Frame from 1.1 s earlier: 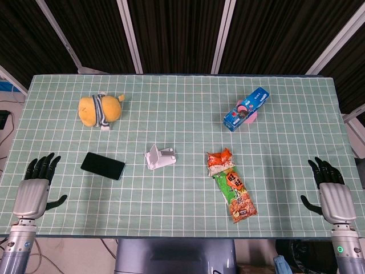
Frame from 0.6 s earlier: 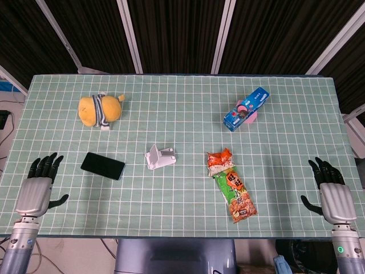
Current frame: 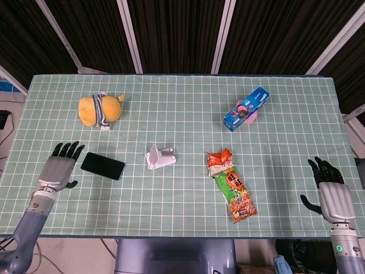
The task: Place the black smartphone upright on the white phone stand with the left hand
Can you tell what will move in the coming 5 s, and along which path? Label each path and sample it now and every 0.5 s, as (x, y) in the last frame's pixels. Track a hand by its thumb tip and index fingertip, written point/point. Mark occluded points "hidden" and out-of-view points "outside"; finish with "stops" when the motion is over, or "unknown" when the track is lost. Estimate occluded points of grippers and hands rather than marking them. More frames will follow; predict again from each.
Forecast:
black smartphone: (103, 166) (103, 166) (103, 166) (103, 166) (103, 166) (103, 166) (104, 167) (107, 160) (115, 149) (129, 146) (144, 147)
left robot hand: (76, 182)/(84, 146) (87, 175)/(98, 145) (95, 177)/(107, 149) (100, 178)/(112, 152) (102, 177)/(113, 154) (102, 177)/(112, 156) (103, 179)/(114, 157) (106, 172)/(115, 150) (117, 161)/(121, 138) (133, 158)/(133, 135) (148, 159)/(147, 137)

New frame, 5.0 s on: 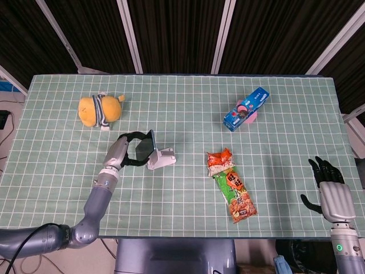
black smartphone: (144, 147) (150, 148) (153, 149) (154, 149) (153, 149) (154, 150) stops
left robot hand: (148, 159)/(147, 137) (153, 159)/(153, 138) (156, 160)/(155, 139) (157, 160)/(156, 139) (157, 160)/(156, 139) (157, 161)/(157, 140) (157, 162)/(157, 140) (157, 163)/(157, 141) (155, 163)/(153, 136) (156, 170)/(150, 134) (139, 169)/(132, 129)

